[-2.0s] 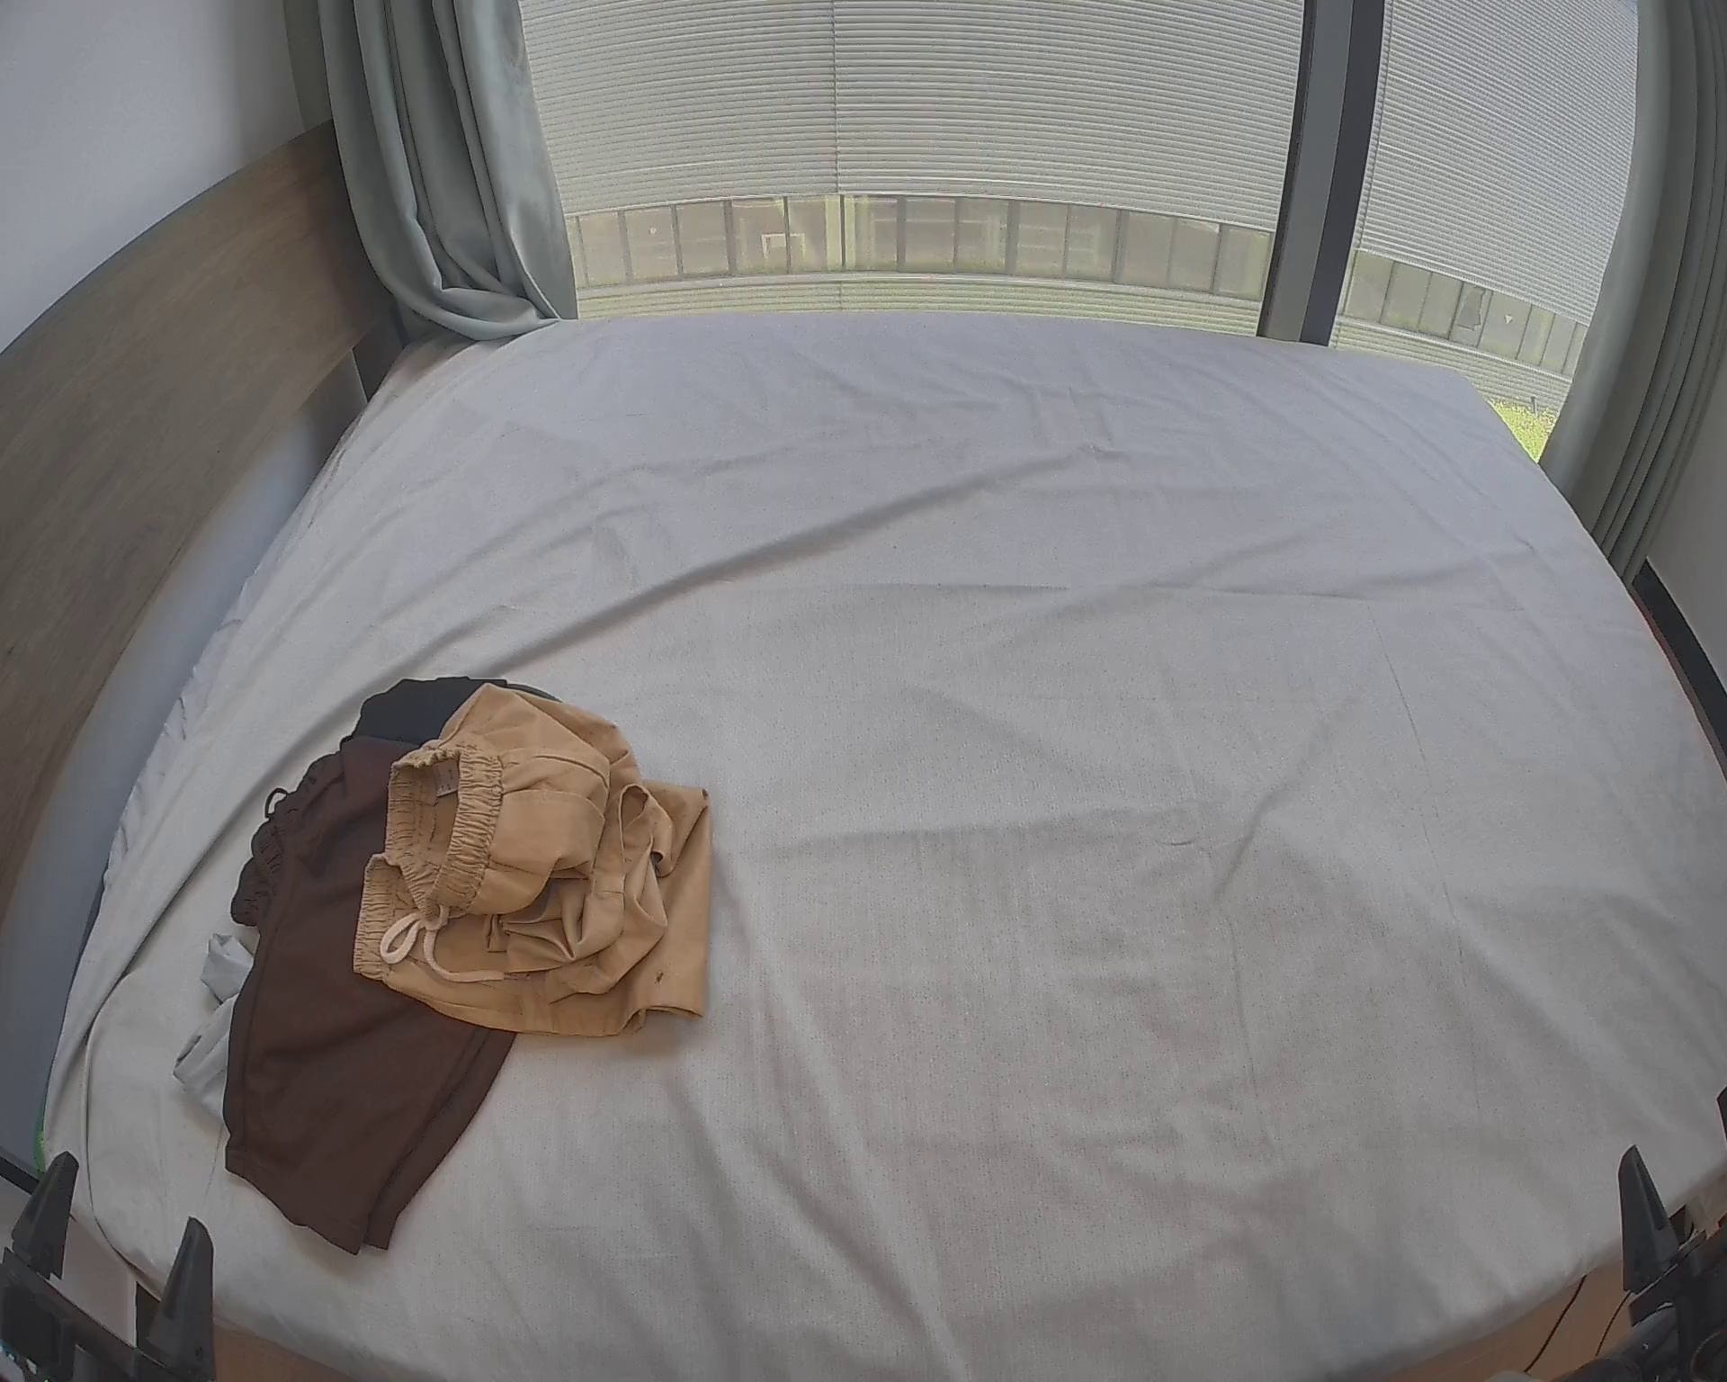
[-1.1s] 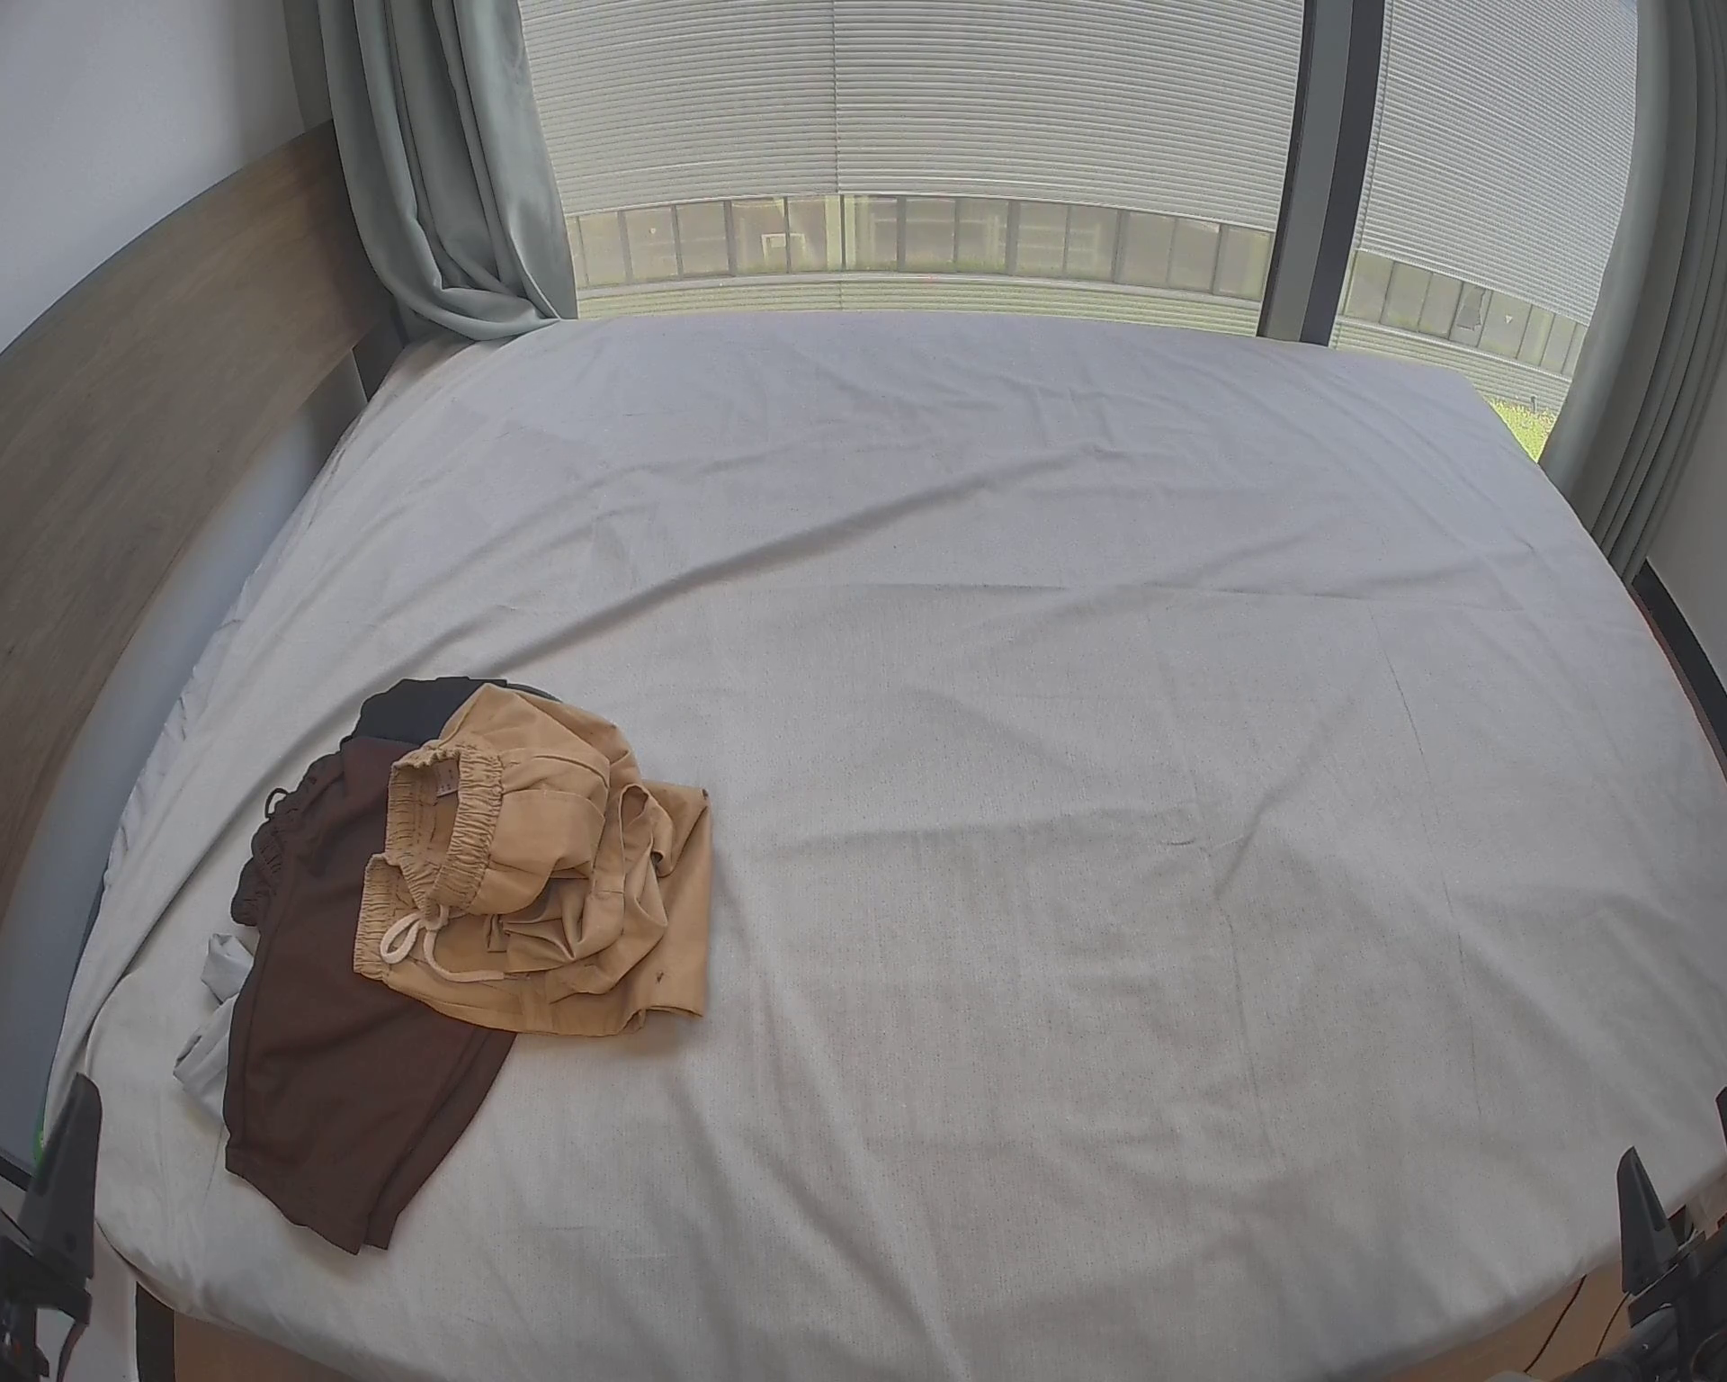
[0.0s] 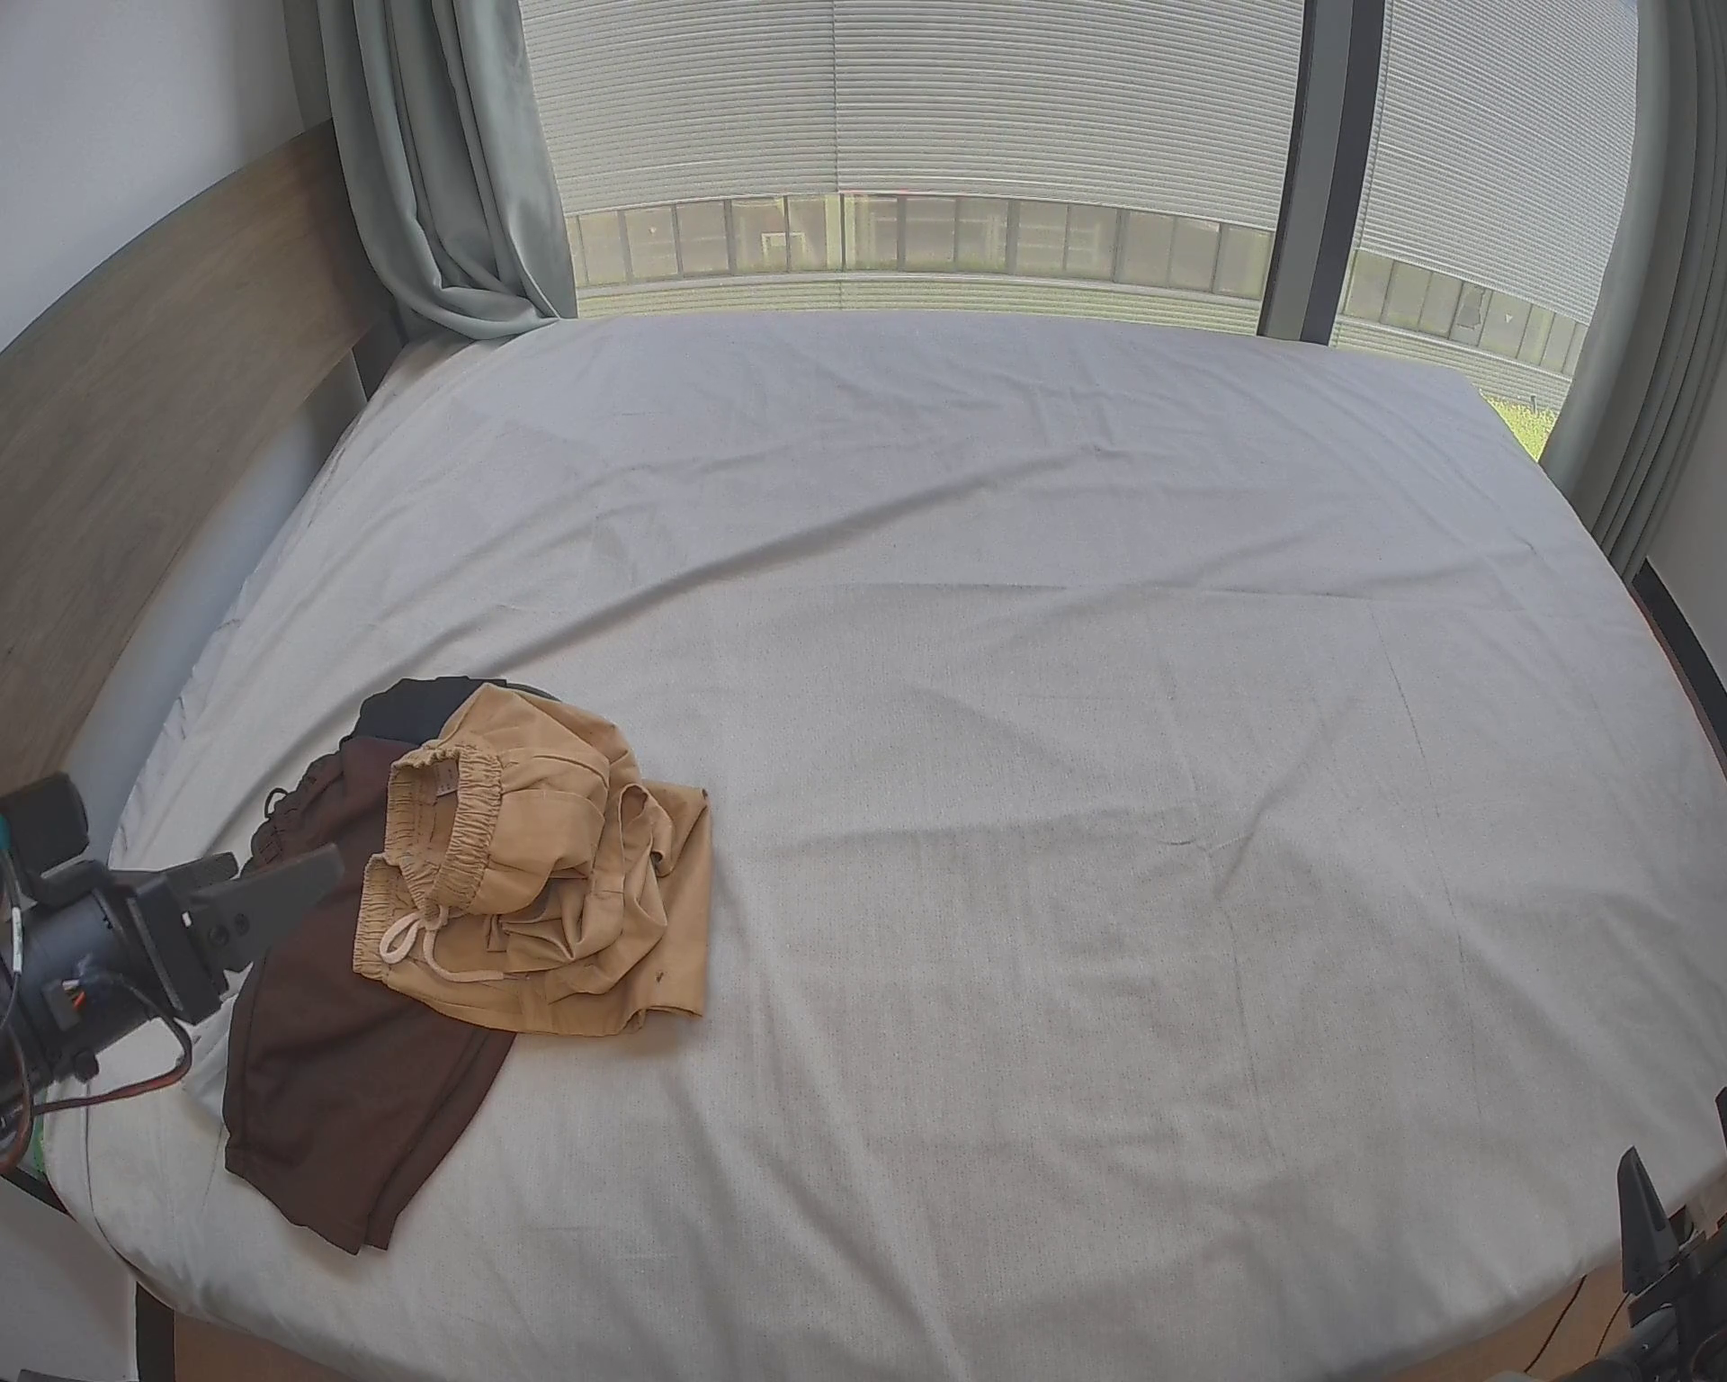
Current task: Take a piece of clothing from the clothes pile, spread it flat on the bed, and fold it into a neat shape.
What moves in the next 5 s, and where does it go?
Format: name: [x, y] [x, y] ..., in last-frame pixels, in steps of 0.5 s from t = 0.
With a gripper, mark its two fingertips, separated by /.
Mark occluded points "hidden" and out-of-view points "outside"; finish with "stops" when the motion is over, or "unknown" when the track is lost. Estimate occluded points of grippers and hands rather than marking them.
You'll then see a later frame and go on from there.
robot's left gripper: [236, 853]/[333, 850] [299, 791]/[388, 775] [355, 801]/[438, 777] [391, 818]/[465, 775] [425, 815]/[496, 775] [457, 807]/[527, 769] [492, 803]/[559, 765] [527, 790]/[532, 787] [515, 741]/[519, 737] [493, 731]/[496, 727] [534, 719]/[537, 714]

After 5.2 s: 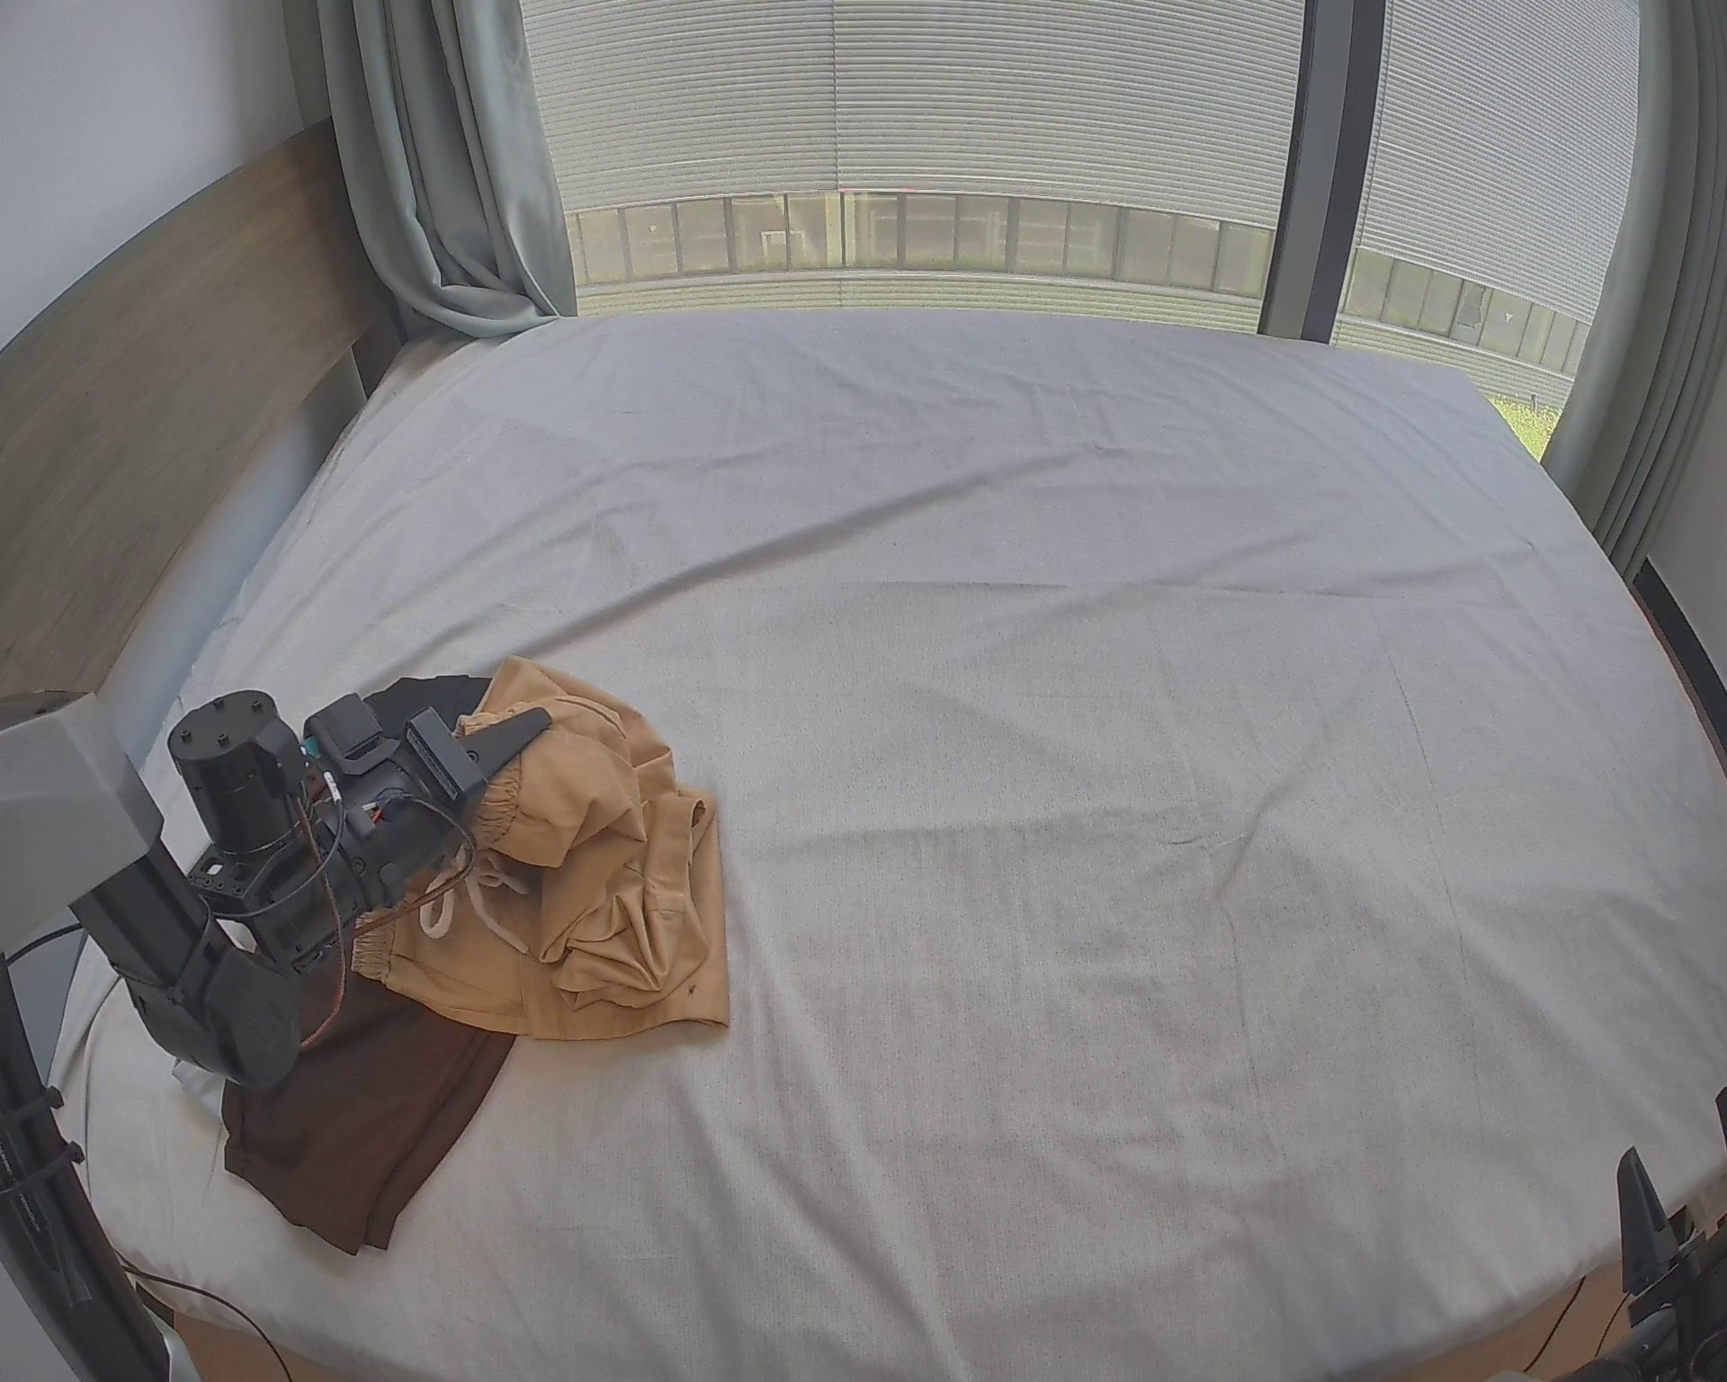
tan drawstring shorts: [559, 867] [586, 850] [656, 853] [685, 867] [808, 889] [929, 926] [973, 913] [997, 887] [1010, 875] [972, 920] [940, 956]
robot's left gripper: [544, 719]/[547, 714] [576, 636]/[576, 629] [581, 579]/[578, 570] [663, 602]/[661, 591] [815, 544]/[810, 531] [1017, 585]/[1014, 572] [1237, 565]/[1236, 551] [1201, 376]/[1194, 359] [965, 578]/[962, 566] [902, 721]/[904, 713] [768, 791]/[771, 786]

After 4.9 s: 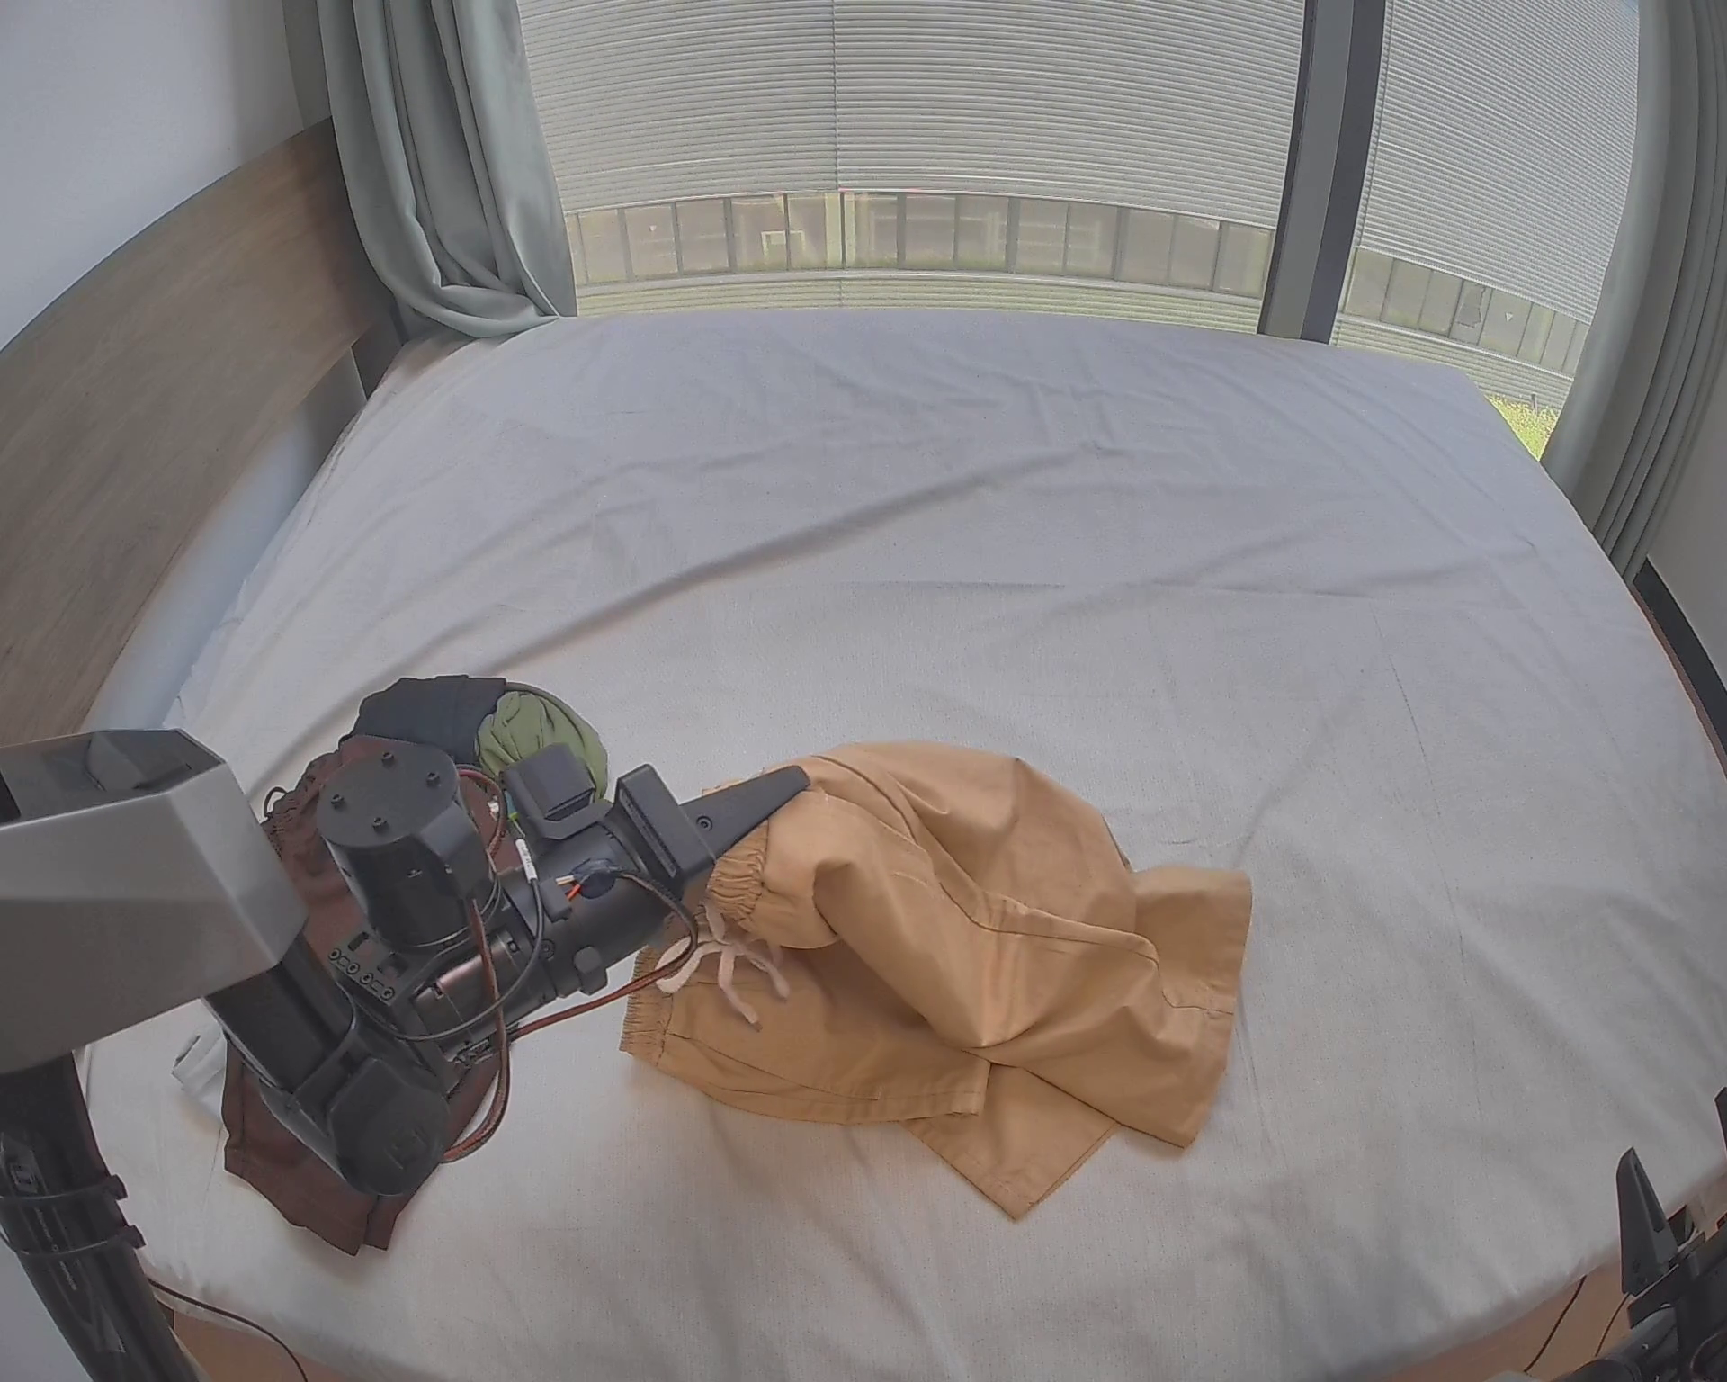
robot's left gripper: [791, 784]/[794, 779] [715, 819]/[718, 814] [693, 829]/[697, 826] [671, 854]/[676, 851] [671, 861]/[676, 858] [671, 858]/[675, 856] [671, 852]/[675, 849] [665, 846]/[670, 843] [660, 848]/[665, 845] [643, 845]/[648, 842] [632, 867]/[636, 866]
robot's right gripper: [1635, 1144]/[1724, 1088] [1636, 1144]/[1725, 1088] [1635, 1144]/[1724, 1089] [1638, 1141]/[1725, 1088] [1649, 1130]/outside outside outside/[1724, 781] [1526, 653]/[1554, 687] [1363, 741]/[1422, 763] [1278, 832]/[1346, 854] [1219, 894]/[1291, 916]

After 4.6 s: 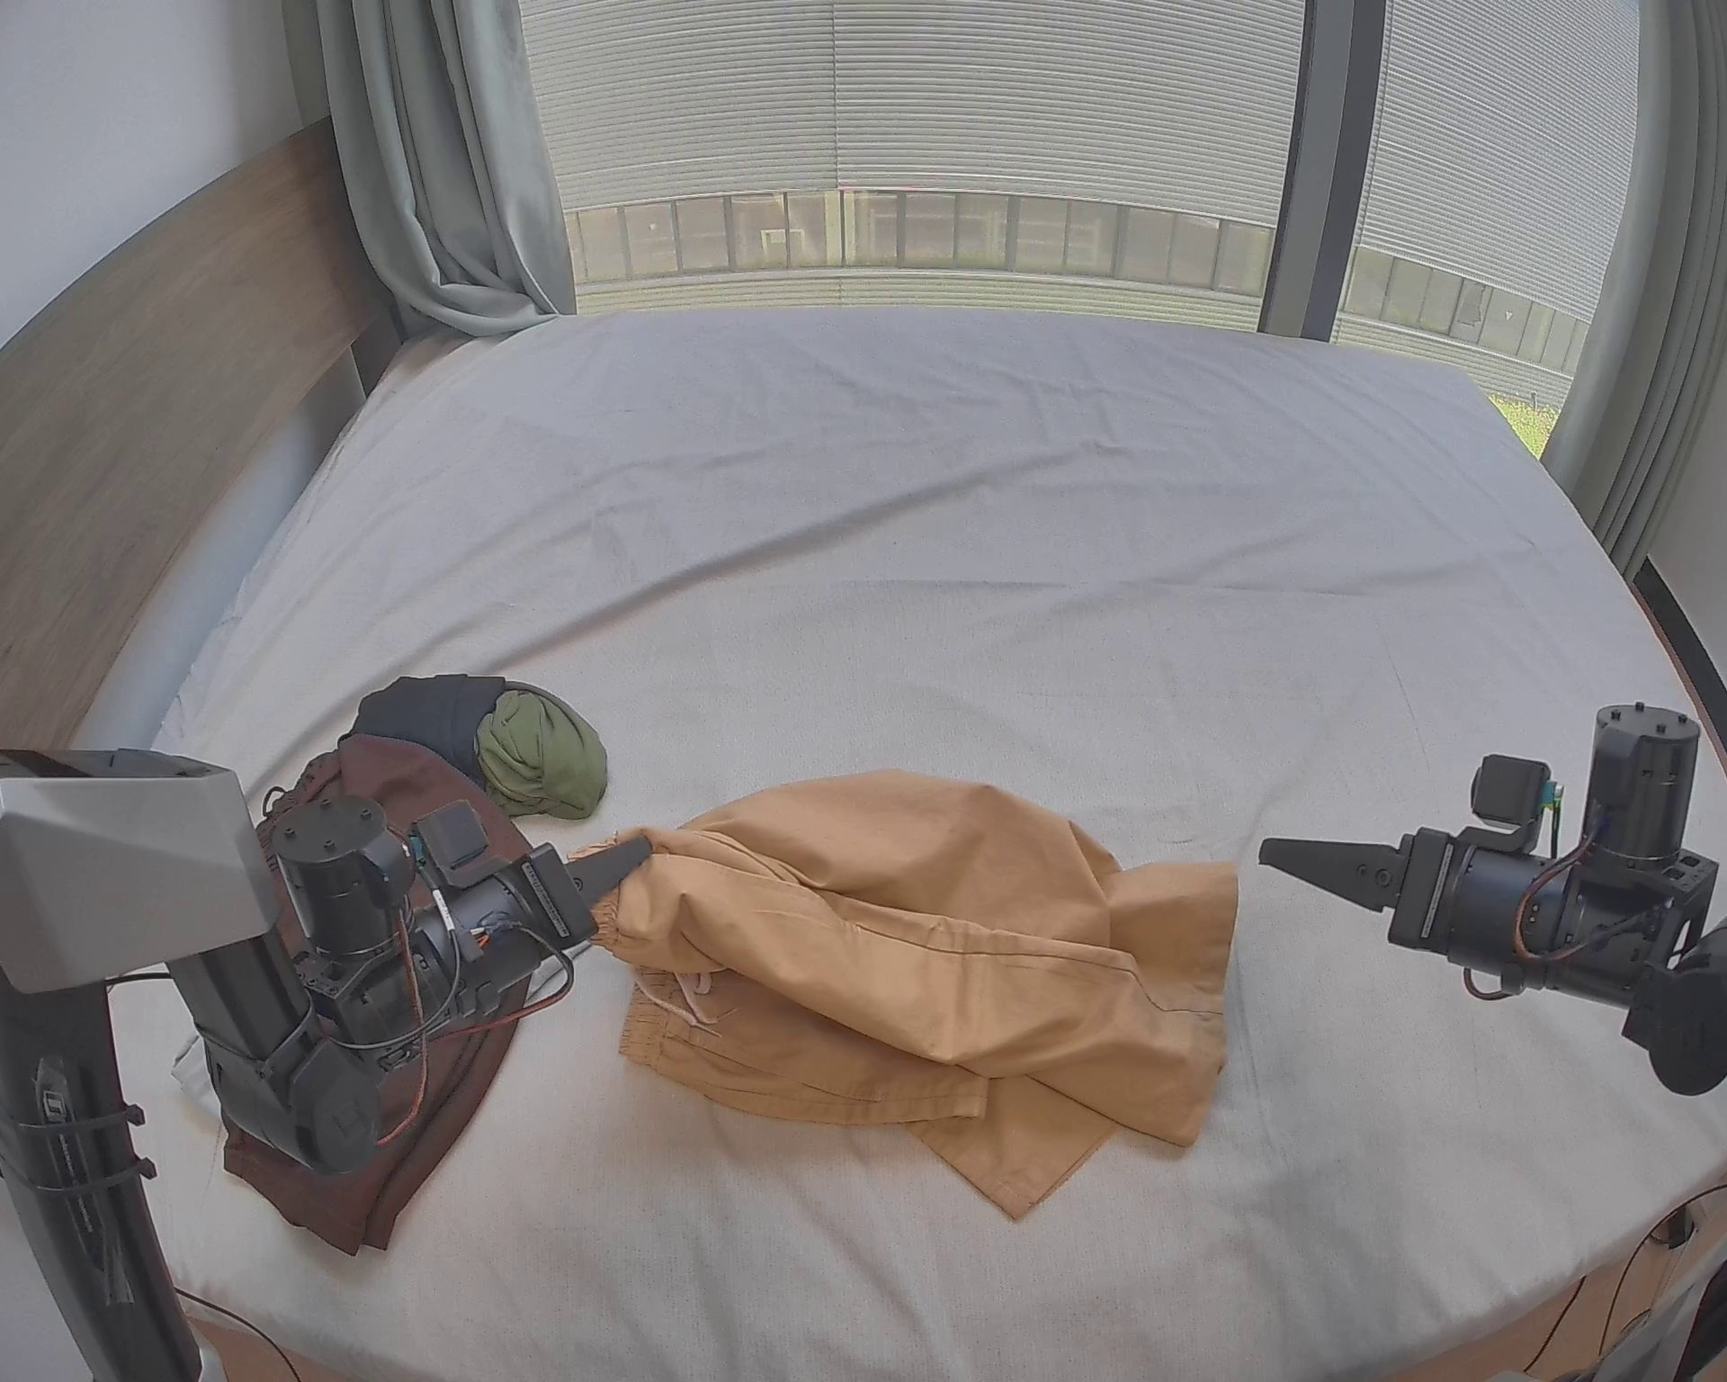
robot's left gripper: [637, 846]/[641, 844] [632, 870]/[636, 868] stops
robot's right gripper: [1265, 846]/[1335, 868] [1211, 903]/[1281, 931] [1197, 943]/[1263, 975] [1176, 954]/[1239, 982] [1149, 985]/[1211, 1014] [1131, 983]/[1185, 1013] [1173, 1012]/[1175, 1014] [1240, 986]/[1241, 988] [1204, 1013]/[1222, 1021] [1141, 1019]/[1173, 1018] [1145, 1009]/[1171, 1009]

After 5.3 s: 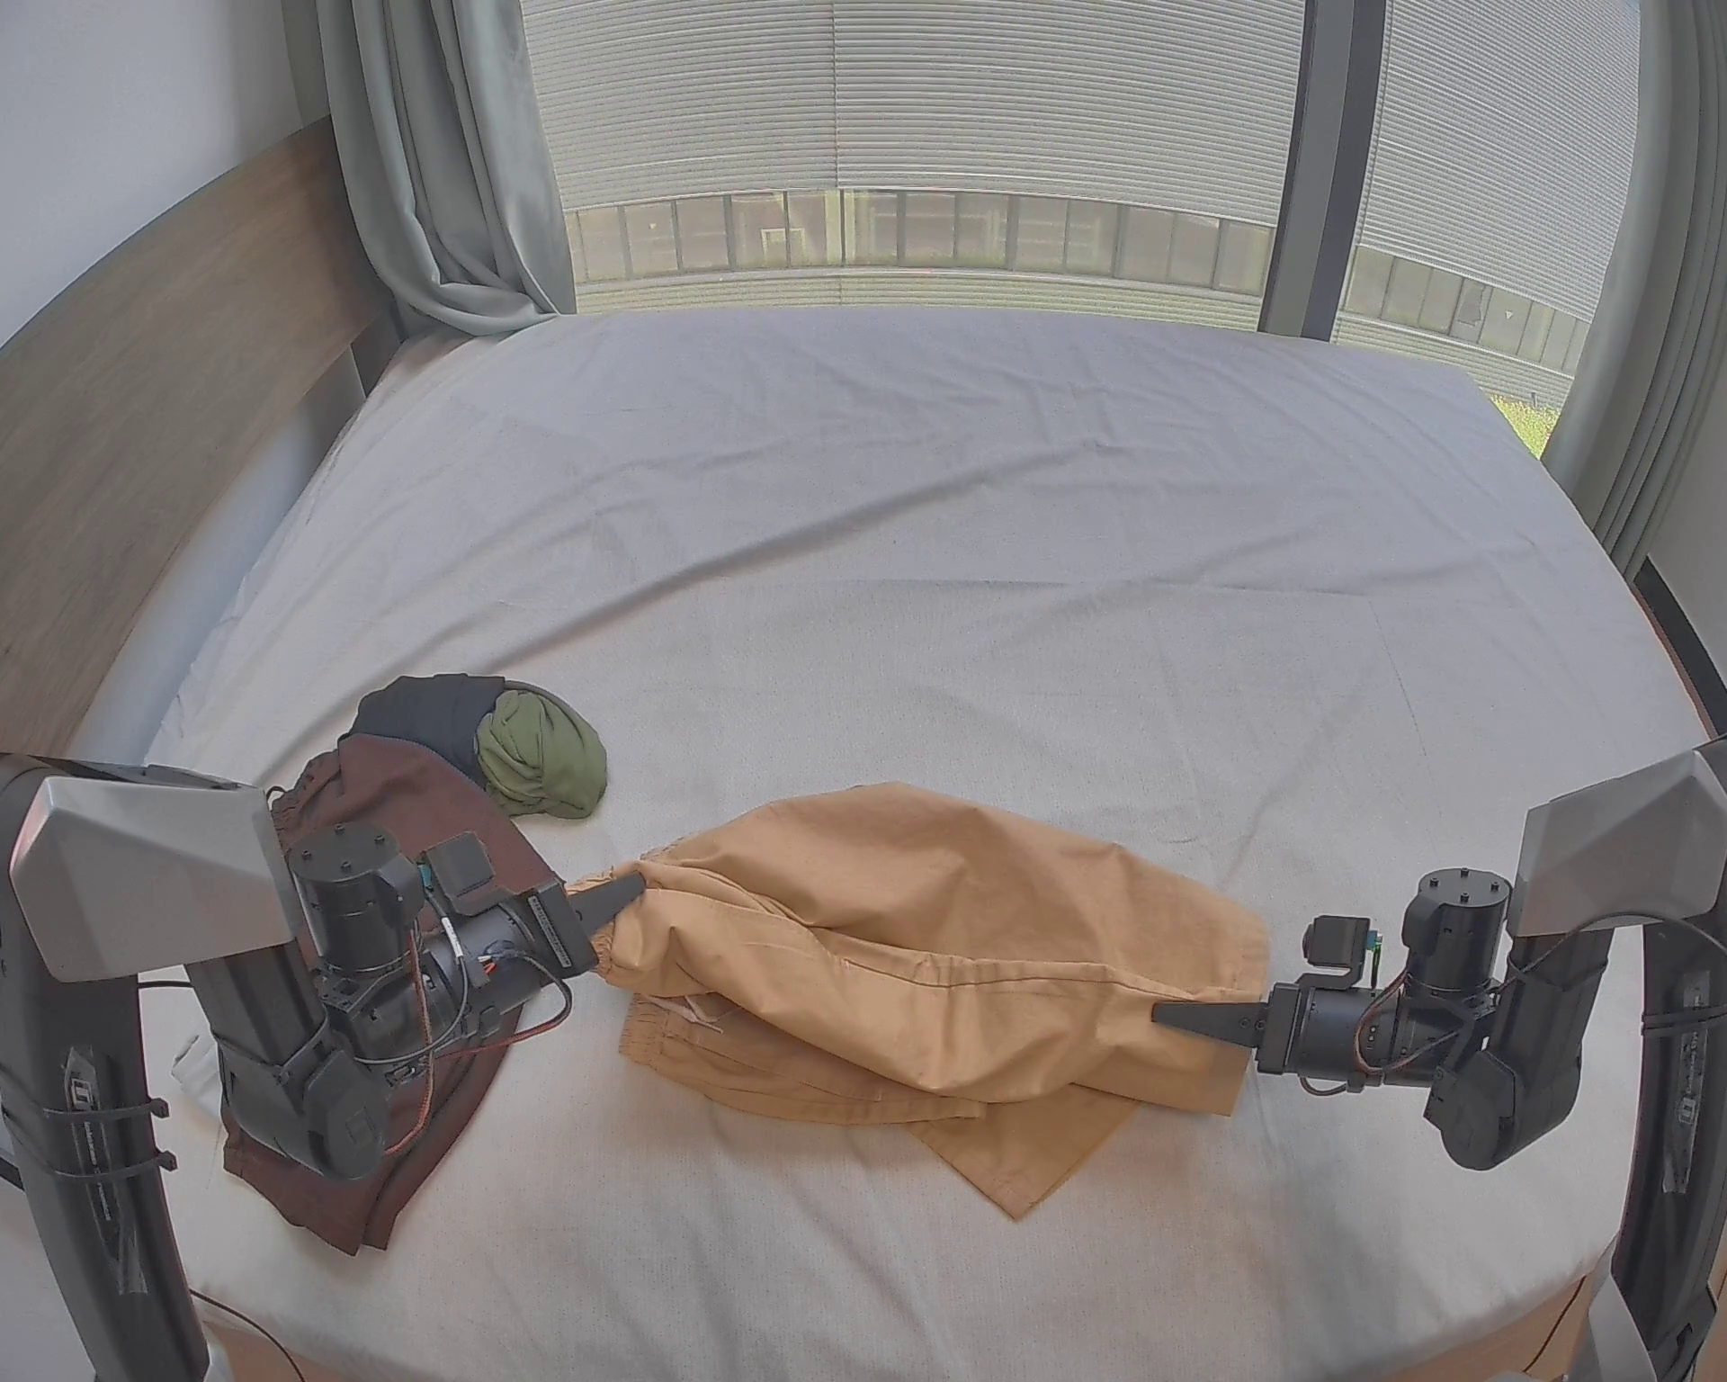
tan drawstring shorts: [931, 974] [925, 967] [919, 959] [911, 947] [895, 916] [891, 893] [904, 872] [911, 862] [904, 855] [892, 848] [886, 848]
robot's left gripper: [633, 880]/[638, 878] [627, 861]/[632, 859] [617, 828]/[622, 826] [590, 757]/[594, 755] [560, 700]/[565, 698] [523, 671]/[527, 669] [512, 671]/[516, 668] [508, 671]/[512, 669] [498, 662]/[502, 660] [523, 665]/[527, 662] [539, 645]/[542, 642]
robot's right gripper: [1158, 1005]/[1159, 1005] [1172, 991]/[1173, 991] [1185, 963]/[1186, 963] [1216, 886]/[1218, 885] [1244, 826]/[1245, 825] [1265, 752]/[1267, 752] [1303, 699]/[1304, 699] [1329, 675]/[1330, 675] [1317, 654]/[1319, 654] [1255, 611]/[1256, 612] [1226, 618]/[1228, 619]

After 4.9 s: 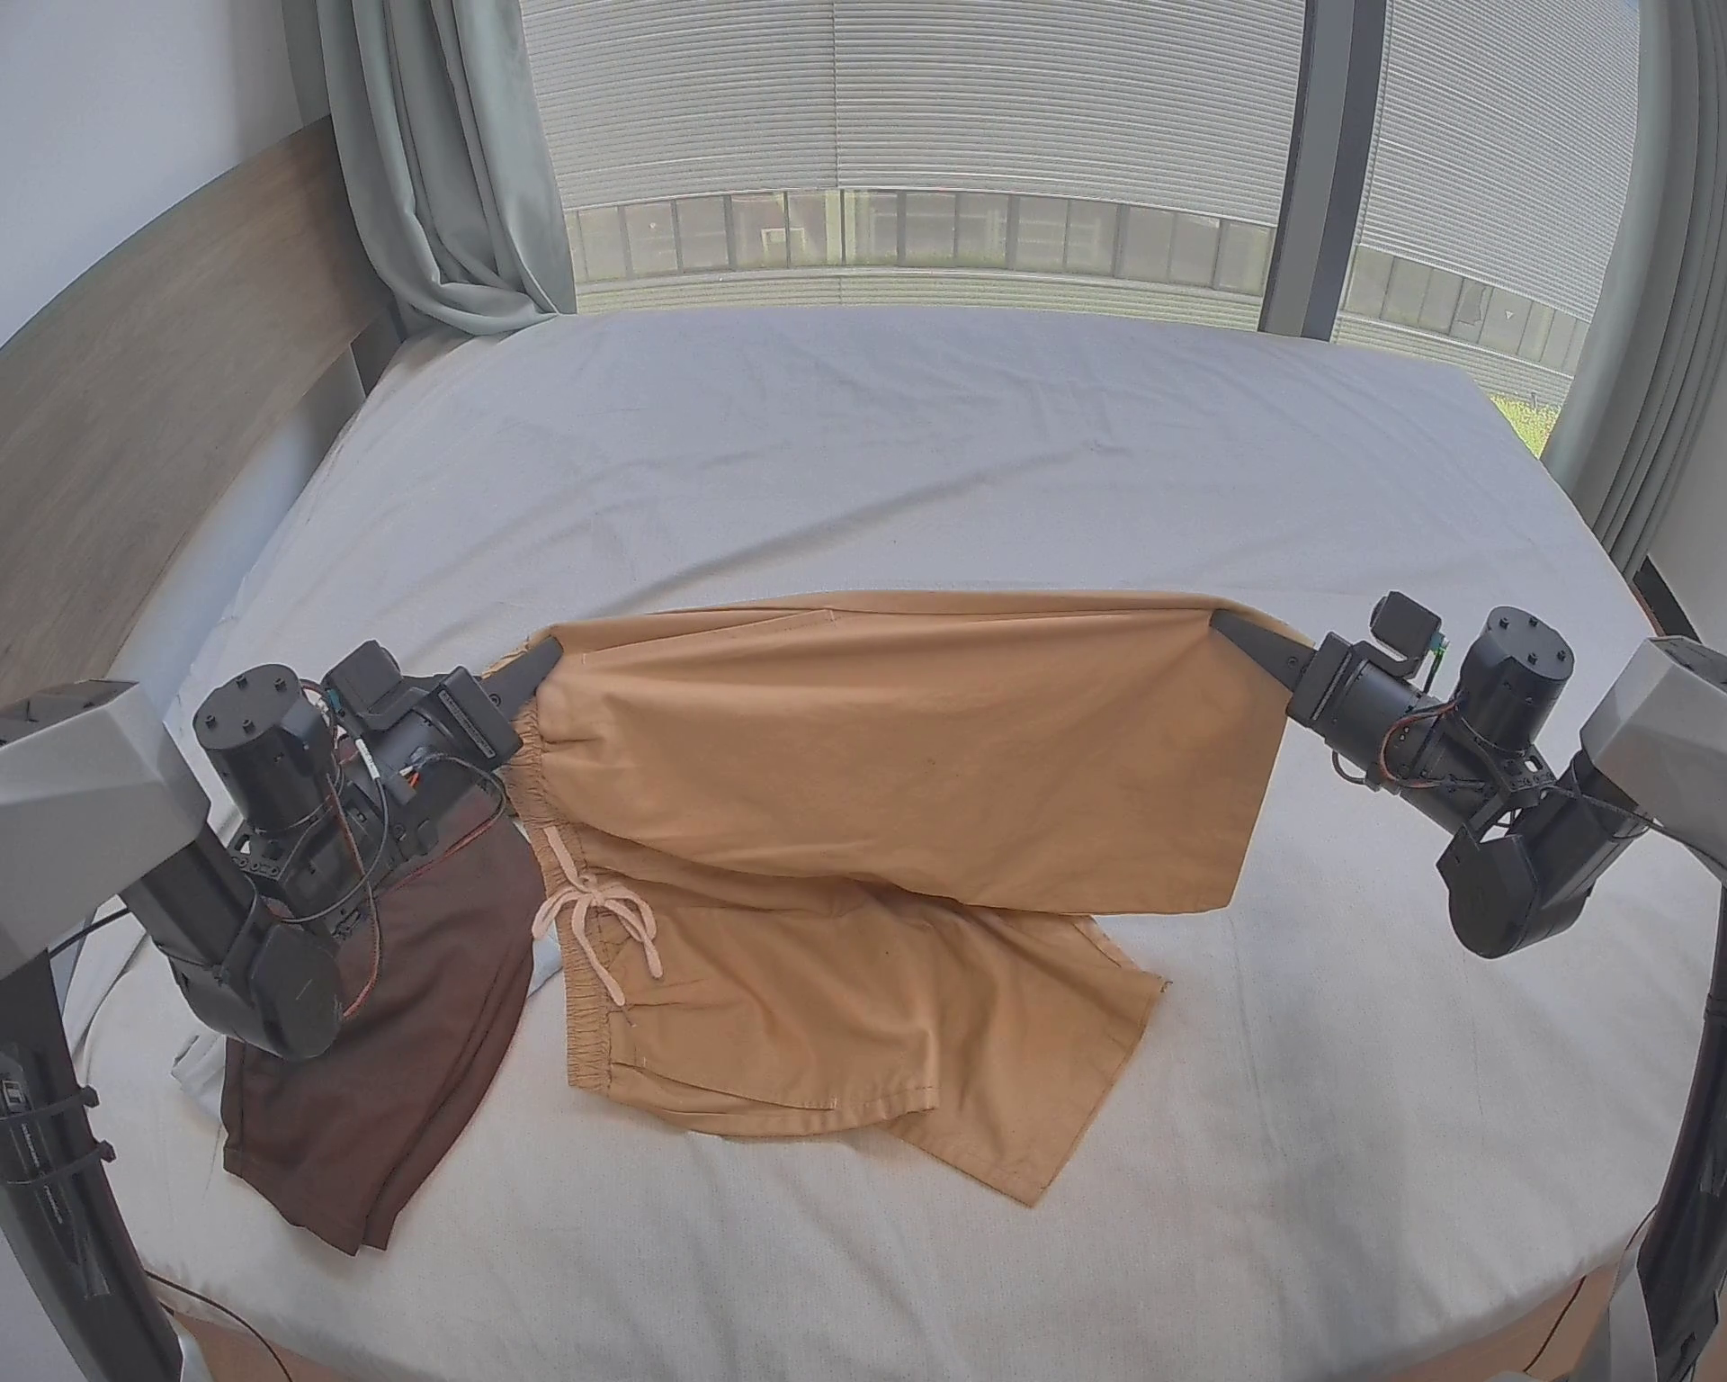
tan drawstring shorts: [888, 848] [880, 850] [872, 856] [859, 878] [853, 893] stops
robot's left gripper: [537, 647]/[541, 644] [559, 646]/[563, 643] [561, 644]/[565, 641] [552, 658]/[575, 636] [541, 676]/[589, 619] [487, 705]/[538, 649] [502, 830]/[571, 804] [523, 868]/[601, 863] [533, 887]/[612, 883] stops
robot's right gripper: [1229, 613]/[1231, 614] [1206, 612]/[1208, 614] [1178, 621]/[1179, 622] [1172, 625]/[1182, 631] [1159, 650]/[1204, 678] [1180, 751]/[1228, 775] [1189, 830]/[1237, 862] [1177, 900]/[1223, 939] [1153, 940]/[1201, 982] [1127, 922]/[1173, 974] [1146, 938]/[1149, 941]

